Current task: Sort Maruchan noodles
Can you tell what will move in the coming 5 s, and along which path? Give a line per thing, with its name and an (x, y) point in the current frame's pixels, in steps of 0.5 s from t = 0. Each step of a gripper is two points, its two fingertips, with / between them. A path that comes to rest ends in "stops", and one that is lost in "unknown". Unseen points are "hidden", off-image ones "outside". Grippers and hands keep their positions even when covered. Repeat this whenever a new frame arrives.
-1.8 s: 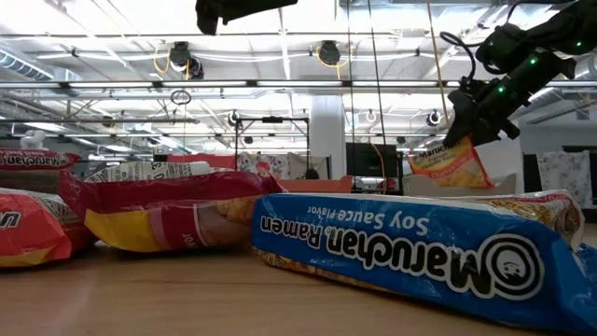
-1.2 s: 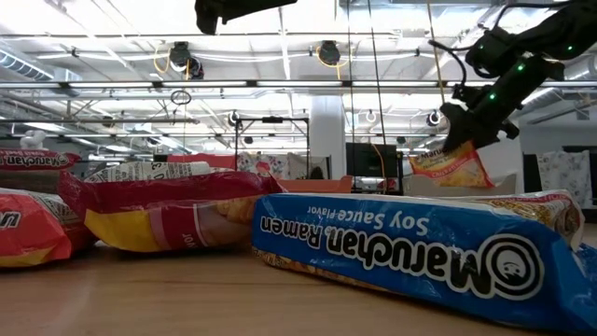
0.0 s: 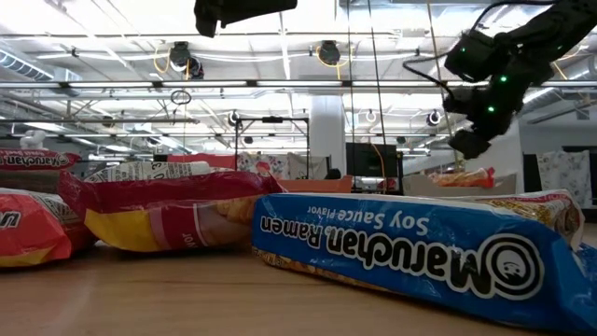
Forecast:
robot's left gripper: (295, 1)/outside (295, 3)/outside (295, 3)/outside (295, 3)/outside (295, 3)/outside (296, 4)/outside (295, 9)/outside (304, 3)/outside outside outside outside
robot's right gripper: (468, 153)/(478, 142) (485, 160)/(489, 155) (472, 176)/(472, 176) (492, 177)/(492, 177) (466, 170)/(466, 170) (451, 182)/(455, 181) (437, 153)/(441, 154) (429, 115)/(429, 120) (420, 88)/(417, 97) (426, 118)/(419, 129) (517, 104)/(487, 131)

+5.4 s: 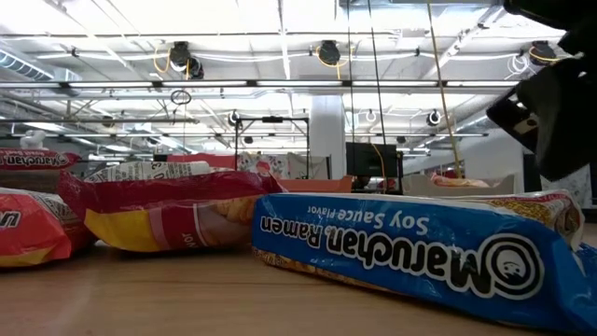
blue soy sauce ramen packet: (432, 254) (432, 254) (430, 252) (385, 159) (341, 67) (333, 18) (346, 21) (348, 30) (343, 32) (339, 35) (338, 37)
dark red ramen packet: (172, 206) (172, 206) (170, 207) (180, 209) (190, 211) stops
robot's left gripper: outside outside outside outside outside outside outside (303, 7)/(326, 21) outside/(322, 7) (317, 26)/(337, 29) (328, 24)/(341, 25)
robot's right gripper: outside/(555, 154) outside/(556, 239) (570, 260)/(528, 257) (524, 177)/(523, 177) outside outside outside outside outside (368, 8)/(368, 8) outside

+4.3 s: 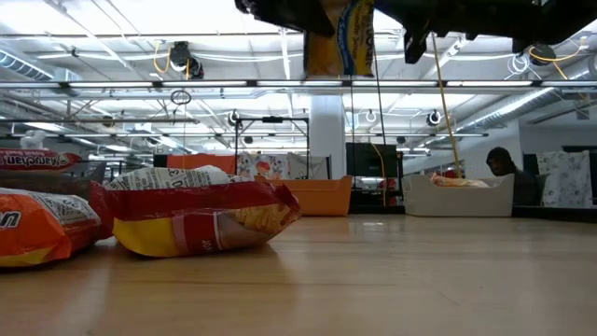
blue soy sauce ramen packet: (340, 34) (338, 36) (337, 39) (336, 38) (336, 32) (340, 11) (341, 2) (337, 2) stops
robot's left gripper: (309, 24)/(330, 29) (326, 23)/(343, 25) (329, 24)/(338, 25) (327, 24)/(335, 26) (326, 21)/(334, 22) outside outside outside outside outside outside
robot's right gripper: outside (369, 1)/(369, 1) outside outside/(369, 1) outside outside (394, 27)/(393, 30) (397, 48)/(394, 56) outside/(379, 7) outside/(349, 5) outside

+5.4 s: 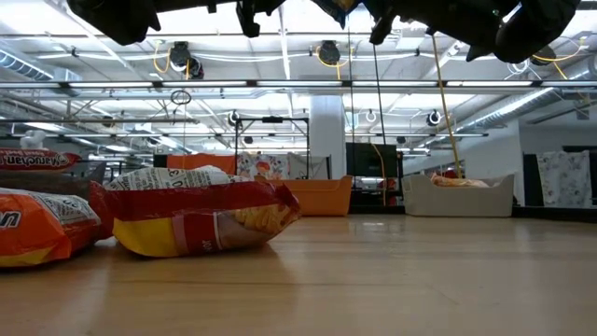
blue soy sauce ramen packet: (337, 3) (328, 7) (314, 28) (293, 64) (286, 102) (293, 146) (298, 164) (303, 172) (311, 180) stops
robot's left gripper: outside outside (232, 29)/(243, 15) (208, 75)/(217, 68) (211, 79)/(219, 76) (226, 82)/(234, 79) (229, 83)/(237, 79) (237, 74)/(244, 66) (237, 64)/(242, 51) (236, 56)/(240, 37) (237, 55)/(242, 36)
robot's right gripper: outside outside (338, 19)/(337, 29) (307, 44)/(307, 52) (297, 88)/(298, 94) (303, 135)/(304, 141) (306, 152)/(308, 157) (309, 159)/(313, 165) (311, 149)/(318, 156) (314, 164)/(318, 165) (320, 178)/(321, 178)

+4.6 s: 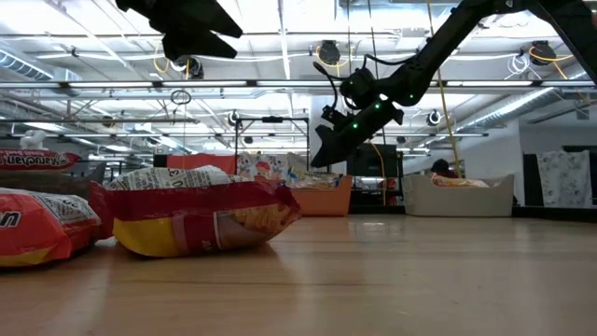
dark red ramen packet: (194, 212) (194, 212) (194, 212) (194, 212) (194, 212) (194, 212) (194, 212) (195, 211) (194, 204) (202, 188) (216, 171)
robot's left gripper: (236, 56)/(241, 38) (239, 51)/(244, 31) (242, 37)/(245, 14) (238, 29)/(239, 2) (232, 32)/(234, 2) (255, 30)/outside outside outside (201, 4)/outside (219, 54)/(222, 33) (236, 69)/(243, 59)
robot's right gripper: (314, 165)/(318, 165) (321, 181)/(322, 182) (311, 160)/(312, 160) (309, 107)/(309, 109) (329, 62)/(326, 70) (316, 101)/(312, 118) (306, 232)/(309, 234) (288, 232)/(297, 233) (271, 224)/(278, 224) (256, 156)/(256, 156) (262, 117)/(262, 117)

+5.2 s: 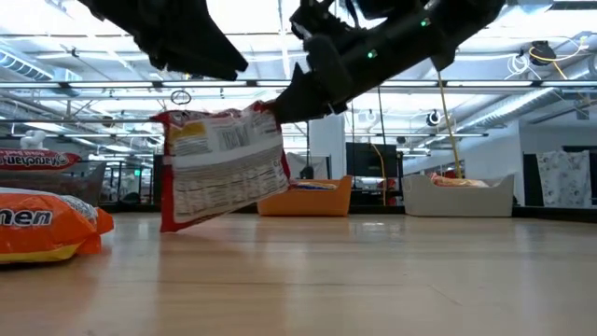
dark red ramen packet: (222, 164) (229, 170) (233, 175) (232, 175) (230, 172) (227, 168) (219, 77) (138, 77) (90, 79) (99, 65) (61, 93)
robot's left gripper: (237, 76)/(247, 67) (234, 116)/(249, 111) (238, 153)/(246, 156) (241, 158)/(248, 168) (241, 157)/(242, 163) (232, 143)/(231, 148) (226, 56)/(227, 58) (169, 41)/(171, 43) (119, 64)/(122, 65) (126, 57)/(128, 55) (50, 98)/(54, 99)
robot's right gripper: (263, 123)/(263, 123) (269, 137)/(269, 137) (270, 141)/(270, 141) (275, 150)/(275, 150) (279, 155)/(279, 155) (316, 118)/(317, 120) (368, 102)/(368, 106) (378, 94)/(376, 100) (382, 104)/(381, 108) (382, 109)/(381, 113) (388, 119)/(386, 123)

